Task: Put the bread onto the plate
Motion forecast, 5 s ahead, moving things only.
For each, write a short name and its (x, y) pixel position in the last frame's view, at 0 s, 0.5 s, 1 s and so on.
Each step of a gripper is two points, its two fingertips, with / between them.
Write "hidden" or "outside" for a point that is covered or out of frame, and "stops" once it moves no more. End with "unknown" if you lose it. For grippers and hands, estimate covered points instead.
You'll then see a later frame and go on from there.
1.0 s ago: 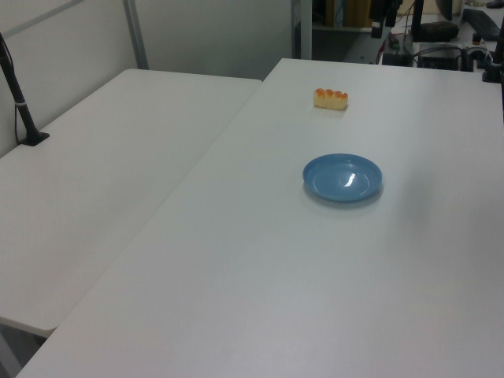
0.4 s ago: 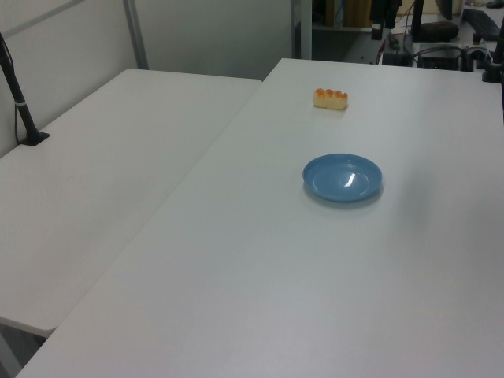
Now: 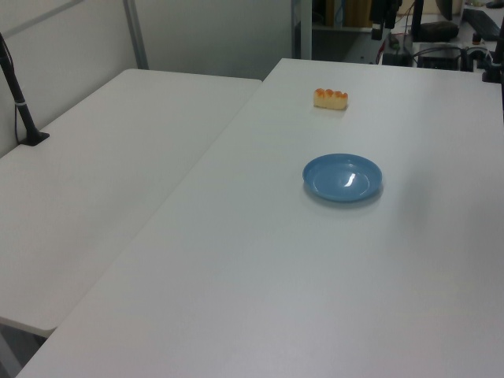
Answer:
bread: (331, 99) (331, 99) (331, 99) (331, 99) (331, 99) (331, 99) (331, 99) (331, 99) (329, 99) (333, 84) (355, 71)
gripper: (389, 29)/(377, 41) (389, 29)/(377, 41) (389, 30)/(377, 41) (390, 27)/(384, 41) (376, 32)/(371, 48) (362, 58)/(350, 73) (354, 77)/(336, 89) (342, 91)/(323, 101) (334, 96)/(326, 100) (333, 80)/(327, 83) (357, 67)/(351, 71)

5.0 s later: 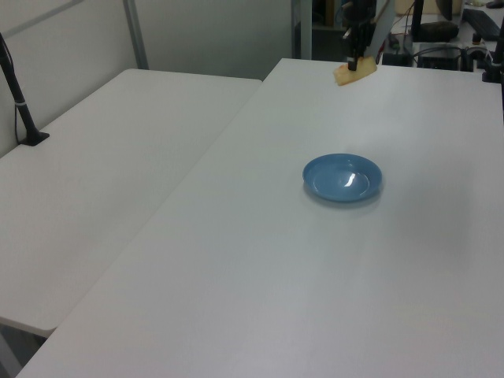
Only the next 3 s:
bread: (355, 71) (369, 99) (358, 130) (351, 154) (352, 170) (354, 176) (354, 176)
gripper: (357, 68)/(352, 71) (371, 96)/(367, 101) (359, 126)/(354, 131) (351, 154)/(346, 160) (352, 155)/(343, 166) (357, 136)/(339, 156) (381, 52)/(359, 68)

